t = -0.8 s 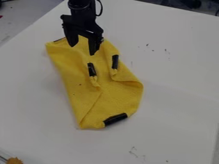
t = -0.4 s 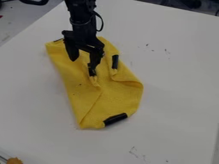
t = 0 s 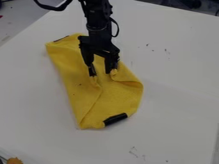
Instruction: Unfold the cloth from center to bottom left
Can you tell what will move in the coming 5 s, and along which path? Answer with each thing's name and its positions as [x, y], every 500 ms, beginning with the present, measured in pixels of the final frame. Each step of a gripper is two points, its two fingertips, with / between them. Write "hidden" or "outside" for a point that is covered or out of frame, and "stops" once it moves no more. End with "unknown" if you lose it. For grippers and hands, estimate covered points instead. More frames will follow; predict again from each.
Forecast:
yellow cloth with black tape: [96, 79] [96, 79] [96, 79] [96, 79] [96, 79] [96, 79] [96, 79] [96, 79] [96, 79] [93, 80] [89, 82]
robot gripper: [89, 66]/[107, 74] [85, 69]/[103, 76] [81, 71]/[96, 77] [83, 72]/[89, 75] [81, 70]/[88, 72] [79, 67]/[90, 71] [81, 67]/[97, 73] [81, 70]/[92, 74] [82, 73]/[87, 74] [70, 79]/[74, 80] [50, 89]/[54, 90]

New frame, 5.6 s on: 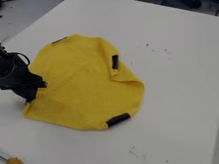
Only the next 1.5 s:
yellow cloth with black tape: [83, 84] [71, 89] [66, 90] [63, 90]
robot gripper: [27, 101]/[30, 102] [10, 103]/[13, 104] [4, 97]/[6, 98] [1, 89]/[2, 89]

